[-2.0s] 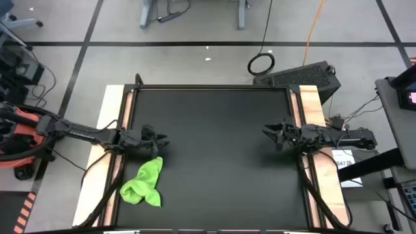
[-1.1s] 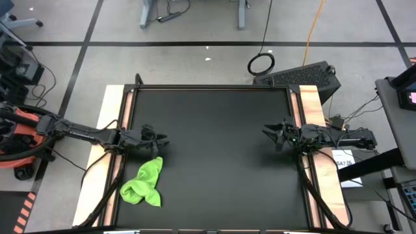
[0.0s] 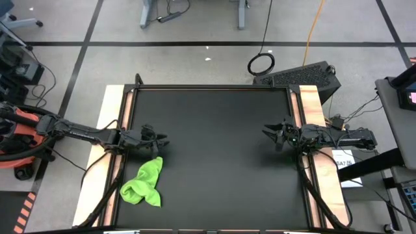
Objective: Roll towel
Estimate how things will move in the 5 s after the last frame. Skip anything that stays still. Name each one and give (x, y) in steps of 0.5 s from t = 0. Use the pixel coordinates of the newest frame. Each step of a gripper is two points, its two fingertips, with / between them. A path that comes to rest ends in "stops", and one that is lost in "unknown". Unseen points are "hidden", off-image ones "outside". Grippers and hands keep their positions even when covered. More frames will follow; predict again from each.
left gripper: (170, 142)/(168, 136) (170, 142)/(168, 136) (170, 142)/(168, 136) (170, 142)/(168, 136) (170, 142)/(168, 136) (170, 142)/(168, 136) (170, 142)/(168, 136) (171, 140)/(169, 134) (172, 137)/(171, 133) (169, 134)/(170, 129) (165, 131)/(166, 124)
right gripper: (262, 131)/(264, 125) (262, 131)/(264, 125) (262, 131)/(264, 125) (262, 129)/(264, 124) (262, 127)/(265, 122) (263, 127)/(265, 122) (263, 126)/(265, 122) (263, 125)/(265, 122) (264, 125)/(265, 122) (267, 125)/(269, 121) (271, 122)/(272, 118)

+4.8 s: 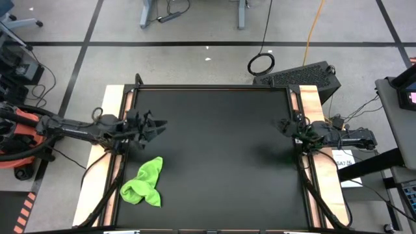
green towel: (144, 184) (144, 184) (144, 184) (144, 184) (144, 186) (174, 149) (197, 125) (198, 131) (199, 133) (201, 135) (205, 130)
left gripper: (166, 128)/(168, 122) (164, 136)/(164, 129) (159, 152)/(161, 145) (155, 165)/(158, 157) (157, 168)/(158, 164) (176, 139)/(177, 137) (194, 114)/(194, 112) (201, 110)/(201, 108) (202, 112)/(202, 110) (203, 114)/(203, 112) (205, 116)/(205, 114)
right gripper: (271, 124)/(273, 120) (270, 119)/(270, 115) (252, 126)/(253, 119) (240, 135)/(241, 126) (239, 136)/(239, 127) (237, 140)/(238, 132) (234, 141)/(234, 134) (228, 137)/(230, 130) (226, 133)/(228, 126) (223, 129)/(227, 122) (222, 124)/(226, 116)

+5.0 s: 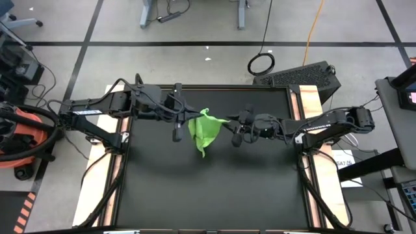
green towel: (205, 130) (200, 132) (198, 134) (202, 136) (204, 138) (208, 146) (222, 161) (225, 164) (217, 154) (214, 150) (214, 150)
left gripper: (205, 116)/(205, 114) (200, 115)/(200, 113) (199, 116)/(199, 114) (202, 118)/(202, 116) (200, 118)/(200, 116) (193, 120)/(193, 118) (194, 142)/(195, 140) (198, 145)/(199, 143) (200, 128)/(202, 125) (195, 123)/(197, 118) (194, 138)/(195, 135)
right gripper: (222, 124)/(226, 116) (221, 128)/(223, 124) (220, 132)/(222, 127) (218, 134)/(221, 124) (218, 139)/(219, 137) (229, 155)/(229, 153) (242, 165)/(241, 163) (249, 163)/(248, 161) (248, 142)/(246, 139) (247, 126)/(245, 122) (242, 128)/(240, 125)

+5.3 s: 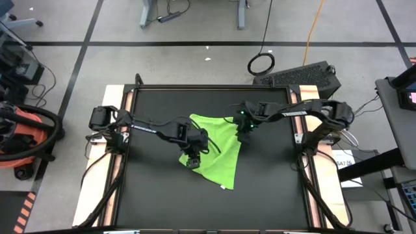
green towel: (214, 150) (214, 148) (211, 145) (206, 144) (206, 144) (208, 144) (209, 144) stops
left gripper: (193, 147)/(194, 145) (191, 146)/(193, 144) (187, 141)/(189, 139) (184, 140)/(185, 138) (187, 155)/(188, 153) (185, 158)/(186, 156) (183, 161)/(184, 159) (179, 166)/(181, 163) (181, 179)/(186, 173) (182, 187)/(186, 179) (184, 183)/(185, 181)
right gripper: (239, 129)/(237, 126) (241, 133)/(239, 131) (241, 140)/(239, 138) (239, 143)/(238, 141) (239, 140)/(237, 138) (240, 147)/(239, 145) (241, 154)/(240, 151) (246, 162)/(244, 158) (255, 161)/(251, 154) (253, 163)/(250, 155) (253, 161)/(252, 159)

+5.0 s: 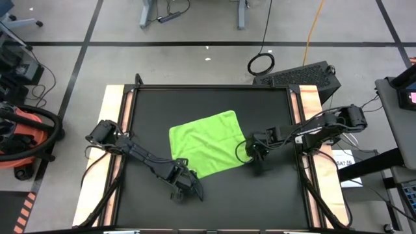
green towel: (210, 146) (218, 155) (214, 139) (215, 119) (219, 133) (221, 155) (221, 158) (219, 155) stops
left gripper: (184, 184)/(185, 182) (183, 173)/(184, 171) (181, 130)/(182, 128) (178, 114)/(178, 112) (177, 142)/(179, 140) (179, 166)/(181, 164) (182, 156)/(184, 154) (184, 143)/(185, 141) (184, 141)/(185, 139) (185, 140)/(186, 136) (187, 145)/(188, 140)
right gripper: (253, 161)/(252, 159) (257, 164)/(257, 162) (256, 125)/(255, 124) (259, 114)/(258, 112) (264, 144)/(263, 142) (265, 166)/(263, 164) (262, 161)/(261, 159) (259, 146)/(258, 144) (258, 141)/(258, 139) (257, 140)/(256, 136) (254, 141)/(252, 137)

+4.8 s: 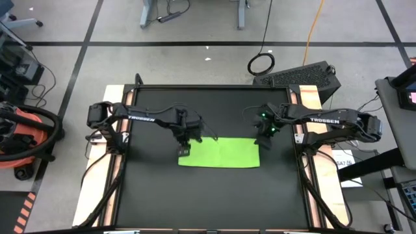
green towel: (219, 152) (219, 152) (218, 149) (218, 146) (218, 142) (218, 139) (215, 143) (213, 147) stops
left gripper: (186, 141)/(187, 135) (189, 152)/(190, 150) (191, 141)/(192, 139) (192, 129)/(194, 127) (198, 136)/(199, 134) (203, 142)/(205, 140) (203, 140)/(205, 138) (203, 138)/(205, 136) (198, 146)/(199, 144) (193, 162)/(195, 158) (191, 179)/(196, 172)
right gripper: (255, 140)/(254, 135) (250, 142)/(249, 140) (245, 153)/(243, 150) (239, 164)/(238, 161) (241, 159)/(240, 156) (242, 154)/(241, 151) (230, 165)/(229, 163) (218, 177)/(217, 174) (221, 174)/(220, 171) (225, 179)/(223, 174) (223, 187)/(220, 179)

